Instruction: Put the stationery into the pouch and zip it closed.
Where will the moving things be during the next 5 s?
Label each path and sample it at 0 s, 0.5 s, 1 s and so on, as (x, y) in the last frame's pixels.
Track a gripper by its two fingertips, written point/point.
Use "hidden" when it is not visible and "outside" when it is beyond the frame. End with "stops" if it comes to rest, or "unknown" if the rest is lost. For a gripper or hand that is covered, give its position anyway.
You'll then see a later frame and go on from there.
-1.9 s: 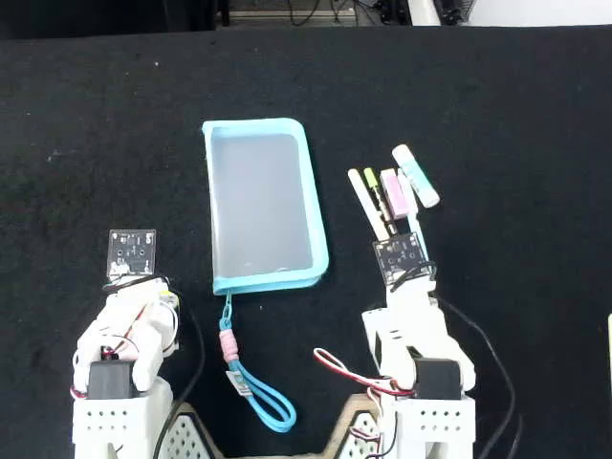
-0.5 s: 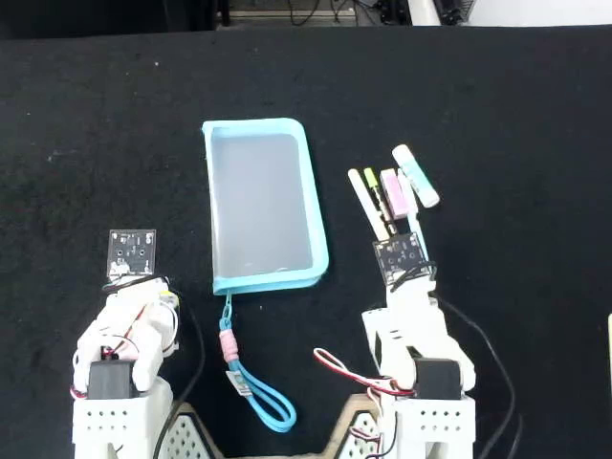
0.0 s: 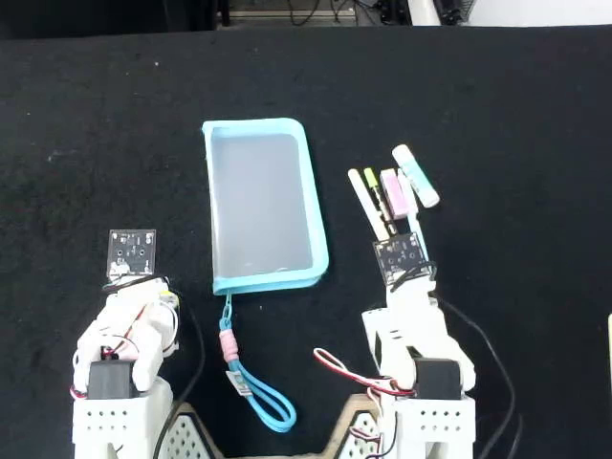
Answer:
left gripper: (153, 296)/(163, 296) (153, 296)/(163, 296) (142, 292)/(152, 291) (129, 291)/(139, 290) (116, 293)/(125, 292) (85, 300)/(95, 296) (85, 300)/(95, 296) (85, 300)/(95, 296) (91, 297)/(101, 294) (121, 283)/(134, 283) (151, 269)/(167, 271)
right gripper: (379, 300)/(386, 298) (377, 283)/(384, 281) (371, 249)/(379, 247) (320, 243)/(327, 239) (274, 256)/(283, 249) (236, 320)/(252, 300) (232, 343)/(255, 322) (234, 348)/(251, 335) (272, 326)/(283, 317) (278, 318)/(289, 310) (285, 311)/(295, 303)

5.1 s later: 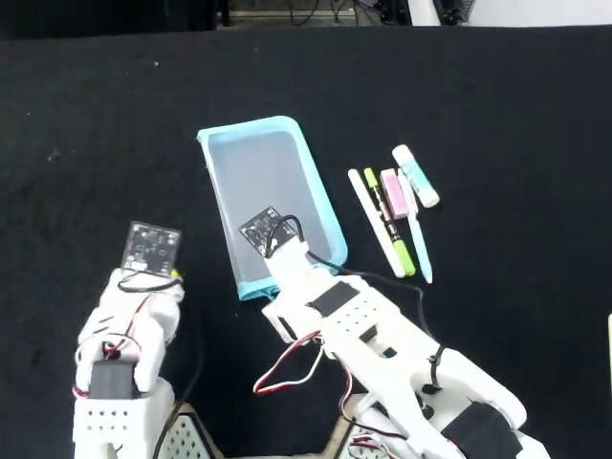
translucent pouch with blue trim: (271, 205) (271, 205) (271, 205) (271, 205) (271, 205) (262, 192) (258, 189) (261, 187) (260, 186) (259, 185) (244, 183)
left gripper: (157, 266)/(173, 269) (169, 229)/(193, 234) (171, 237)/(197, 241) (172, 256)/(196, 259) (172, 271)/(196, 273) (156, 249)/(177, 251) (171, 260)/(203, 261) (198, 264)/(221, 272) (200, 260)/(219, 260) (212, 256)/(220, 253) (185, 248)/(192, 247)
right gripper: (286, 310)/(296, 301) (286, 310)/(296, 301) (286, 308)/(296, 300) (285, 307)/(296, 298) (285, 305)/(295, 296) (238, 268)/(248, 259) (228, 259)/(237, 251) (228, 259)/(237, 251) (226, 258)/(236, 251) (226, 258)/(236, 251) (247, 249)/(258, 242)

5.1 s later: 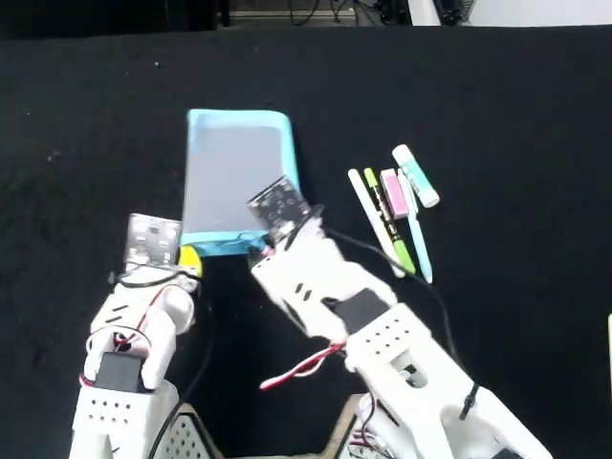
translucent pouch with blue trim: (241, 183) (234, 182) (227, 181) (225, 177) (242, 162) (247, 157) (236, 166) (221, 188) (228, 201) (225, 205) (218, 207)
left gripper: (180, 247)/(186, 246) (166, 227)/(173, 227) (153, 208)/(160, 208) (147, 190)/(154, 190) (172, 180)/(179, 180) (181, 173)/(189, 173) (169, 171)/(177, 171) (145, 187)/(153, 187) (160, 194)/(168, 194) (161, 195)/(168, 195) (153, 204)/(160, 203)
right gripper: (251, 248)/(262, 240) (269, 225)/(279, 217) (286, 202)/(297, 194) (300, 183)/(311, 175) (302, 179)/(313, 171) (305, 180)/(317, 172) (311, 187)/(322, 180) (319, 198)/(330, 191) (319, 202)/(330, 194) (311, 204)/(322, 197) (311, 206)/(326, 197)

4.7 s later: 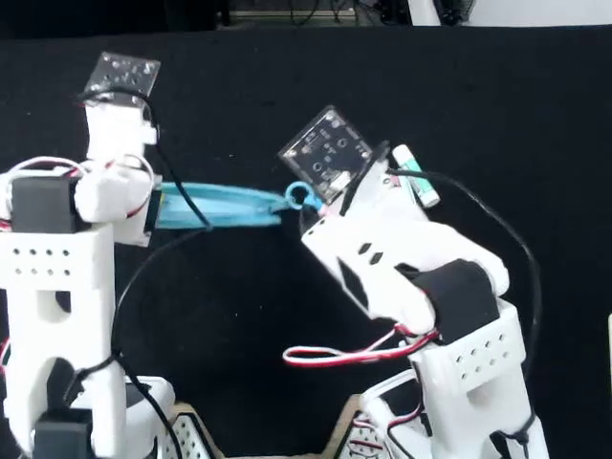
pink eraser: hidden hidden hidden hidden (394, 193) (394, 193) (396, 192) (398, 191) (435, 241) hidden hidden
left gripper: (153, 196)/(161, 196) (153, 209)/(160, 208) (152, 222)/(160, 221) (152, 235)/(160, 233) stops
right gripper: (306, 207)/(318, 199) (314, 205)/(332, 196) (323, 203)/(346, 194) (331, 202)/(361, 191) (370, 192)/(399, 186) (381, 185)/(406, 180) (383, 181)/(405, 177) (386, 178)/(405, 175) (422, 229)/(443, 227) (500, 284)/(519, 291) (501, 286)/(520, 292)

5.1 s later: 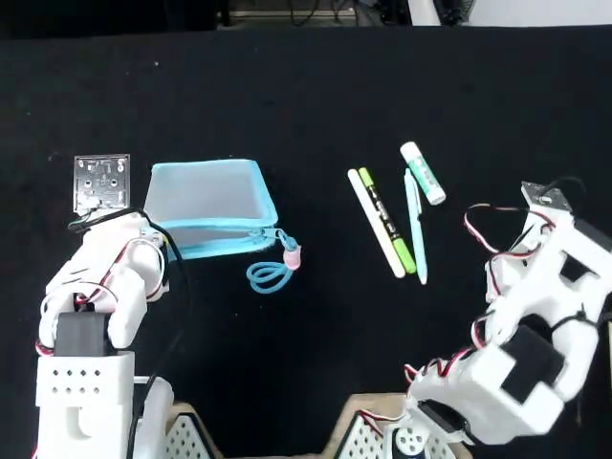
pink eraser: hidden hidden hidden hidden (320, 232) (219, 236) (219, 228) (226, 240) (221, 255) (210, 256) (205, 233)
right gripper: (501, 286)/(520, 293) (497, 296)/(515, 303) (517, 257)/(537, 264) (409, 235)/(435, 229) (295, 227)/(319, 210) (202, 234)/(217, 213) (204, 225)/(221, 206) (218, 237)/(235, 219) (226, 267)/(242, 247) (223, 276)/(237, 255) (268, 252)/(285, 234)

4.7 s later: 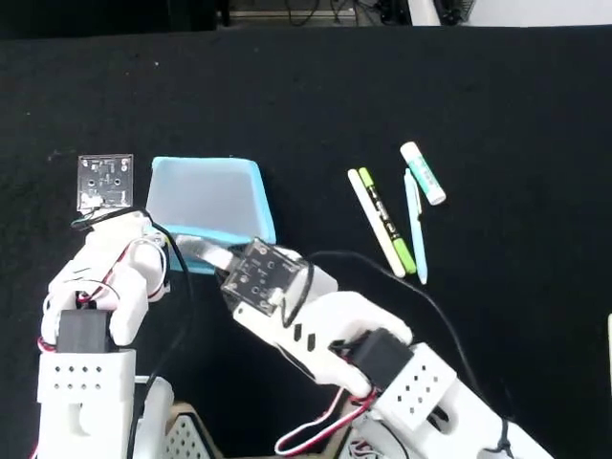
pink eraser: (206, 251) (204, 221) (203, 190) (202, 171) stops
white and green glue stick: (423, 173) (423, 173) (423, 173) (423, 173) (423, 173) hidden (451, 163) hidden hidden hidden hidden
right gripper: (219, 272)/(233, 250) (300, 238)/(320, 223) (382, 205)/(407, 197) (421, 179)/(451, 174) (411, 172)/(436, 163) (416, 167)/(434, 159) (453, 169)/(471, 165) (521, 220)/(538, 224) (531, 270)/(546, 277) (527, 292)/(543, 300) (508, 303)/(523, 311)

